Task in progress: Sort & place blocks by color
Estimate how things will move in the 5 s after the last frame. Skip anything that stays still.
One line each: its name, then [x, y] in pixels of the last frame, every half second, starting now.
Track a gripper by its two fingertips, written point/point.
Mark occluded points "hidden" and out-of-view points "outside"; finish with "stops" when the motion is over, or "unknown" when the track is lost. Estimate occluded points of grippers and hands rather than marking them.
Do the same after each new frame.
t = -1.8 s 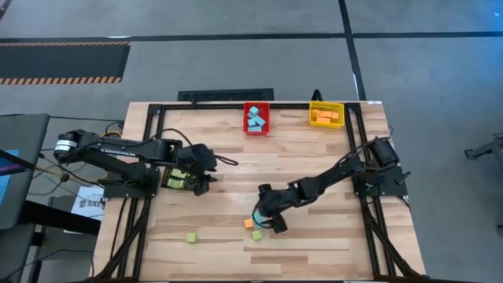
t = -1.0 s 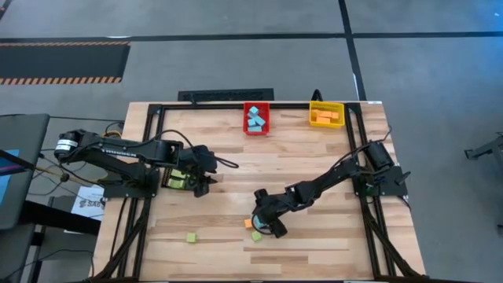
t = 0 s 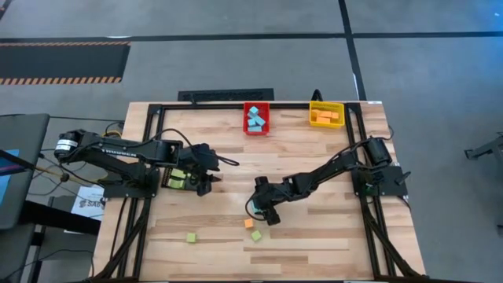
long light blue block: [257, 208] [236, 180] [219, 159] hidden hidden [211, 149] stops
robot's left gripper: [219, 171]/[220, 180] [224, 169]/[225, 177] [221, 166]/[221, 174] [216, 157]/[219, 164] [211, 183]/[213, 191] [200, 205]/[200, 214] [201, 215]/[200, 224] [201, 215]/[200, 225] [204, 215]/[203, 224] [205, 215]/[205, 225] [217, 211]/[218, 220]
robot's right gripper: [258, 212]/[254, 197] [257, 209]/[254, 193] [262, 208]/[261, 189] [289, 196]/[294, 180] [293, 222]/[291, 204] [260, 233]/[268, 217] [250, 235]/[264, 225] [252, 239]/[266, 228] [248, 242]/[261, 230] [252, 236]/[257, 231] [244, 214]/[247, 207]

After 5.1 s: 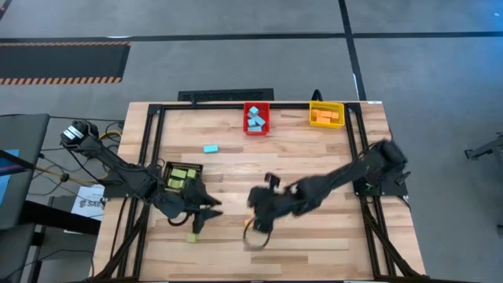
green cube: hidden [255, 193] [250, 186] [247, 174] [248, 178] [250, 182] [237, 182] hidden hidden hidden [189, 182]
robot's left gripper: [222, 205]/[223, 213] [233, 182]/[234, 184] [238, 184]/[236, 183] [251, 182]/[244, 180] [253, 184]/[249, 181] [254, 184]/[252, 184] [240, 183]/[241, 185] [184, 167]/[189, 169] [182, 175]/[190, 180] [196, 179]/[204, 188] [195, 222]/[191, 238]
robot's right gripper: [248, 206]/[250, 200] [254, 198]/[253, 192] [248, 189]/[247, 183] [246, 179]/[245, 172] [246, 184]/[246, 177] [248, 190]/[247, 181] [254, 199]/[255, 183] [251, 191]/[254, 177] [251, 188]/[254, 175] [251, 190]/[254, 177] [252, 194]/[254, 181]

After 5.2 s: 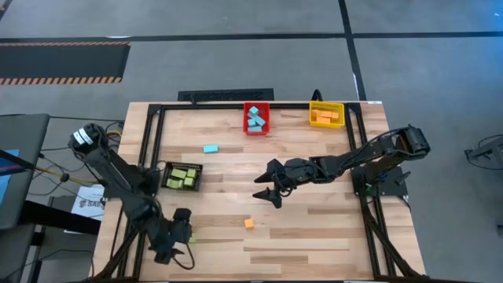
robot's left gripper: [191, 237]/[185, 253] [194, 229]/[192, 244] [195, 233]/[195, 239] [193, 184]/[195, 189] [191, 173]/[192, 178] [197, 171]/[197, 176] [200, 172]/[198, 181] [197, 165]/[196, 184] [211, 180]/[213, 199] [217, 186]/[220, 204] [218, 185]/[221, 203]
robot's right gripper: [252, 195]/[255, 182] [253, 197]/[255, 183] [253, 197]/[256, 183] [253, 197]/[255, 183] [253, 201]/[256, 188] [257, 213]/[258, 199] [258, 216]/[259, 202] [260, 219]/[258, 202] [254, 234]/[250, 216] [245, 232]/[244, 214] [246, 228]/[246, 218]

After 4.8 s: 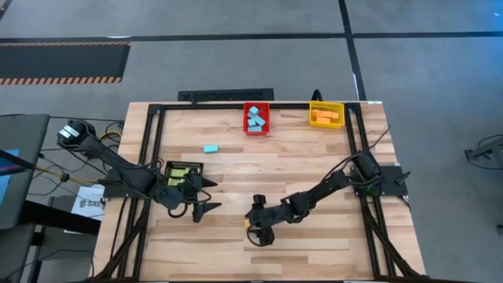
robot's left gripper: [218, 185]/[221, 203] [218, 185]/[221, 203] [222, 172]/[227, 190] [221, 147]/[230, 160] [218, 144]/[229, 152] [219, 147]/[229, 157] [220, 148]/[229, 160] [221, 150]/[229, 162] [197, 129]/[210, 139] [199, 129]/[203, 146] [213, 141]/[214, 156]
robot's right gripper: [248, 232]/[246, 216] [248, 227]/[248, 221] [281, 175]/[284, 171] [317, 119]/[322, 116] [327, 118]/[331, 116] [323, 120]/[336, 113] [307, 93]/[322, 88] [253, 108]/[264, 102] [221, 147]/[224, 135] [223, 160]/[223, 146] [257, 149]/[259, 137]

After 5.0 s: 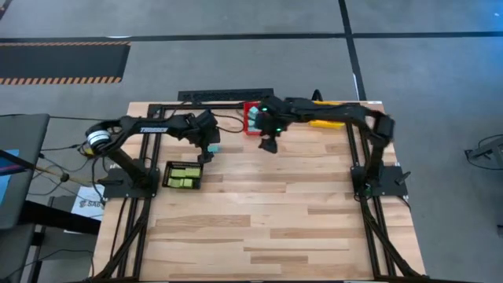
long light blue block: [211, 149] [212, 149] [217, 141] [224, 116] [221, 99] [213, 94] [210, 93] [213, 96] [220, 95] [240, 96] [255, 108]
robot's left gripper: [213, 141]/[214, 156] [213, 143]/[214, 155] [211, 150]/[212, 154] [229, 116]/[230, 120] [212, 88]/[211, 88] [209, 88]/[208, 88] [210, 90]/[209, 90] [214, 93]/[213, 94] [215, 95]/[214, 95] [222, 112]/[222, 120] [204, 123]/[209, 131]
robot's right gripper: [257, 149]/[259, 137] [268, 137]/[272, 125] [274, 123]/[278, 111] [278, 120]/[280, 105] [250, 122]/[251, 101] [225, 108]/[233, 89] [210, 108]/[220, 90] [212, 105]/[219, 93] [218, 100]/[220, 97] [250, 97]/[251, 94] [262, 111]/[263, 110]

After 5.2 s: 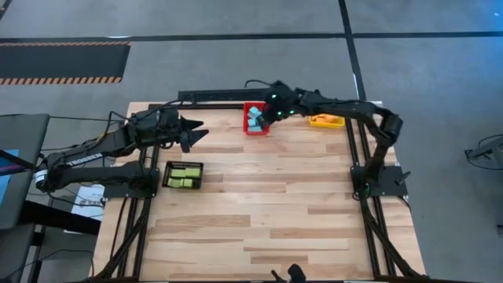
robot's left gripper: [203, 123]/[208, 130] [204, 124]/[208, 131] [204, 125]/[208, 133] [205, 128]/[208, 135] [198, 123]/[200, 133] [197, 127]/[198, 139] [198, 141]/[198, 141] [198, 147]/[198, 147] [189, 146]/[189, 146] [196, 155]/[196, 155] [199, 158]/[199, 158]
robot's right gripper: [263, 116]/[264, 115] [264, 106]/[266, 105] [263, 112]/[264, 111] [258, 115]/[265, 113] [260, 107]/[269, 102] [282, 134]/[284, 129] [305, 145]/[305, 144] [311, 153]/[311, 153] [311, 155]/[311, 155] [310, 160]/[310, 160] [310, 160]/[310, 160]

